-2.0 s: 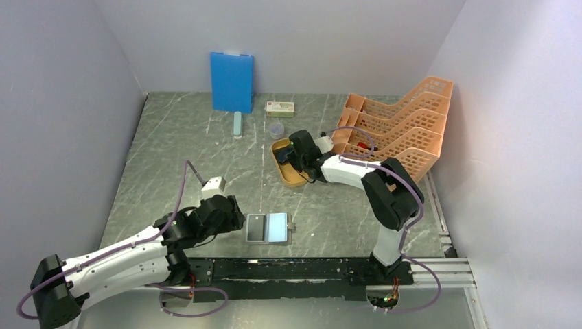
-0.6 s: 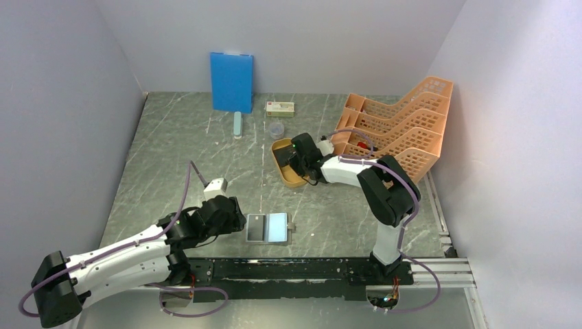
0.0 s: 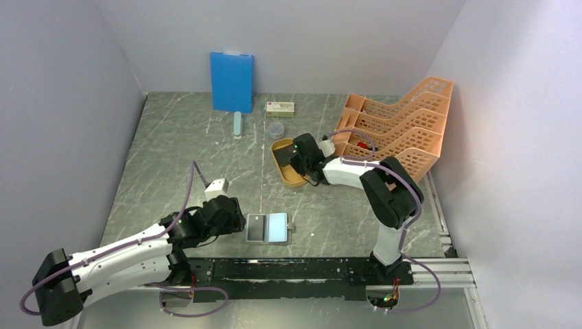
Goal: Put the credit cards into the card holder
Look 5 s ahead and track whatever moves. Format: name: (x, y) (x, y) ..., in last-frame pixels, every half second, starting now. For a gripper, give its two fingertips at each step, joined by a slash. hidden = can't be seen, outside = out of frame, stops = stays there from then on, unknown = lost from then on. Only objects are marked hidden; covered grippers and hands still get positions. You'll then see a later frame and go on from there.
black credit card: (286, 154) (286, 154) (290, 150) (295, 146) (292, 187) (287, 208) (284, 208) (284, 208) (283, 207) (283, 208) (288, 204)
robot's left gripper: (230, 222)/(245, 220) (230, 221)/(246, 219) (231, 220)/(246, 218) (233, 211)/(247, 210) (243, 202)/(257, 203) (265, 206)/(273, 214) (280, 214)/(283, 222) (284, 219)/(284, 219) (284, 218)/(284, 218) (284, 219)/(284, 219) (281, 214)/(284, 227)
robot's right gripper: (290, 161)/(291, 161) (290, 157)/(290, 157) (289, 147)/(289, 147) (301, 146)/(301, 146) (300, 201)/(300, 201) (294, 208)/(294, 208) stops

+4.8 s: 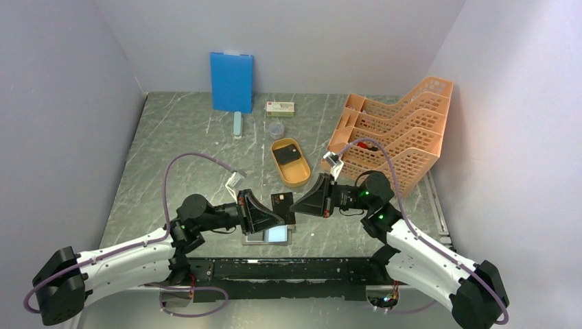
black credit card: (283, 208) (293, 200) (298, 214) (301, 216) (297, 221) (294, 226) (291, 229) (290, 230) (290, 232) (289, 234) (286, 234)
robot's left gripper: (283, 220)/(283, 220) (265, 204)/(277, 215) (265, 221)/(280, 227) (269, 221)/(285, 229) (270, 221)/(278, 224) (273, 222)/(273, 222) (273, 222)/(273, 222) (273, 222)/(273, 222) (273, 222)/(273, 222) (273, 223)/(273, 223) (265, 225)/(271, 227)
robot's right gripper: (290, 207)/(290, 207) (300, 200)/(300, 200) (302, 211)/(302, 211) (307, 211)/(307, 211) (308, 211)/(308, 211) (302, 221)/(302, 221) (295, 229)/(296, 229) (294, 229)/(294, 229) (295, 229)/(295, 229) (293, 233)/(293, 233) (289, 232)/(289, 232)

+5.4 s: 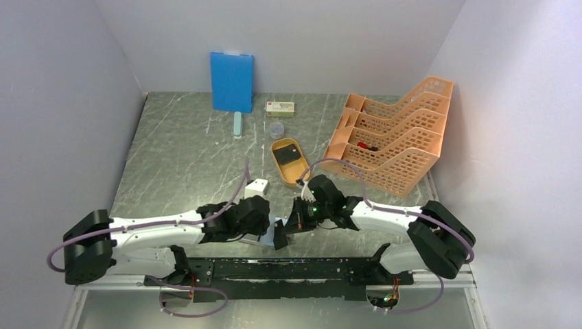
black credit card: (280, 234) (273, 237) (279, 250) (283, 262) (282, 257) (287, 247) (277, 216) (276, 216) (276, 222) stops
robot's left gripper: (261, 221)/(269, 223) (243, 219)/(255, 219) (236, 221)/(248, 221) (235, 221)/(247, 220) (239, 229)/(251, 229) (240, 228)/(251, 228) (240, 226)/(251, 225) (247, 216)/(251, 216) (246, 215)/(252, 215) (242, 221)/(245, 221) (242, 222)/(245, 222)
robot's right gripper: (283, 232)/(283, 232) (269, 229)/(269, 229) (272, 224)/(272, 224) (286, 259)/(286, 259) (287, 251)/(287, 251) (291, 245)/(291, 245) (281, 212)/(281, 212) (280, 213)/(280, 213) (281, 219)/(281, 219) (280, 224)/(280, 224) (281, 224)/(281, 224)

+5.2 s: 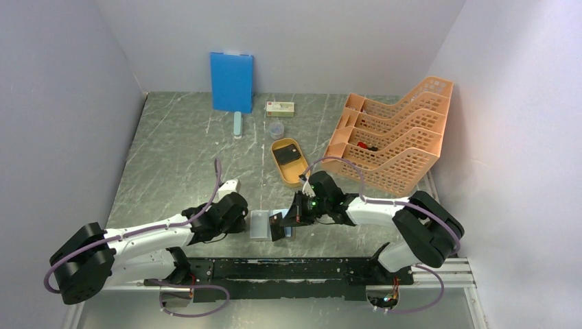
robot's right gripper: (281, 224)/(281, 224) (280, 226)/(280, 226) (278, 224)/(278, 224) (278, 222)/(278, 222) (279, 221)/(279, 221) (280, 220)/(280, 220) (278, 222)/(278, 222) (276, 222)/(279, 224) (276, 222)/(276, 222) (270, 223)/(276, 225) (265, 223)/(272, 225)

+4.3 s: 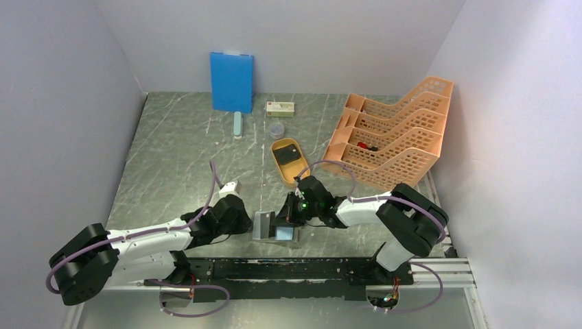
robot's left gripper: (251, 223)/(252, 223) (251, 224)/(252, 224) (251, 224)/(252, 224) (245, 226)/(248, 226) (237, 218)/(250, 216) (230, 216)/(245, 213) stops
robot's right gripper: (272, 223)/(273, 224) (268, 221)/(274, 224) (263, 225)/(269, 227) (260, 220)/(273, 221) (285, 179)/(299, 182) (283, 161)/(294, 169) (280, 152)/(290, 163) (284, 151)/(293, 162) (287, 154)/(291, 160) stops

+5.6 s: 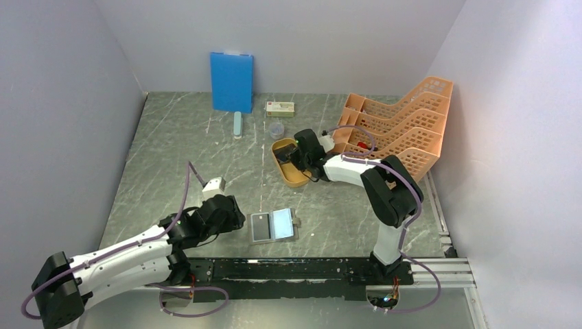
dark blue credit card: (286, 154) (286, 154) (286, 154) (286, 154) (286, 154) (287, 154) (288, 154) (288, 154) (288, 154) (291, 148) (295, 138)
robot's right gripper: (288, 154)/(291, 158) (287, 155)/(293, 163) (287, 158)/(292, 164) (286, 156)/(290, 161) (285, 155)/(291, 163) (287, 149)/(296, 160) (288, 151)/(296, 160) (290, 154)/(296, 160) (293, 156)/(296, 159) (295, 154)/(296, 155) (299, 144)/(299, 144)

